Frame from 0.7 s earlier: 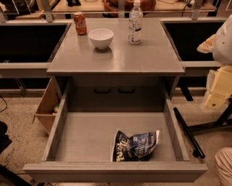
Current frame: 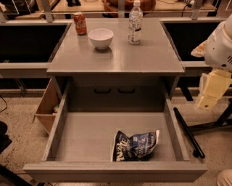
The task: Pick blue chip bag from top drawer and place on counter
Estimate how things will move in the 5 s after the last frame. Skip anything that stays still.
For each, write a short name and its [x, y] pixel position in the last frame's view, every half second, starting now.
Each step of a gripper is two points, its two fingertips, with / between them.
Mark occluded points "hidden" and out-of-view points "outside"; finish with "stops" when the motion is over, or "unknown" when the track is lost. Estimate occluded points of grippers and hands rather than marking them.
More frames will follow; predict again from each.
blue chip bag: [134, 147] [134, 147] [134, 147] [134, 147] [134, 147] [134, 147] [134, 147] [134, 147] [134, 147] [134, 145] [138, 131]
robot gripper: [202, 108]/[192, 53] [191, 117]/[182, 66] [180, 126]/[173, 78] [177, 132]/[169, 83] [171, 136]/[161, 89] [162, 140]/[151, 96] [152, 146]/[139, 104] [144, 152]/[133, 120] [136, 158]/[128, 136] [132, 150]/[128, 140] [135, 134]/[132, 124]

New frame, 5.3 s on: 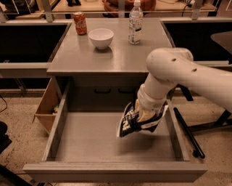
blue chip bag: [142, 118] [155, 96] [161, 78] [163, 64] [161, 56] [158, 48] [152, 46] [148, 46] [148, 46] [147, 54] [147, 57]
robot gripper: [139, 121]/[136, 111] [153, 97]/[149, 86] [159, 78]/[155, 67] [160, 64]/[157, 53] [158, 56]/[154, 46] [156, 48]/[152, 38] [150, 46]/[147, 37] [146, 47]/[143, 38] [145, 48]/[142, 38] [146, 54]/[140, 35] [153, 60]/[139, 24]

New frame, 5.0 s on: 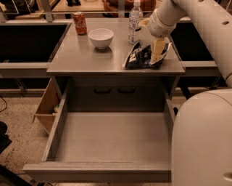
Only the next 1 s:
robot gripper: [153, 60]/[139, 24] [155, 59]/[141, 18] [160, 52]/[146, 5]

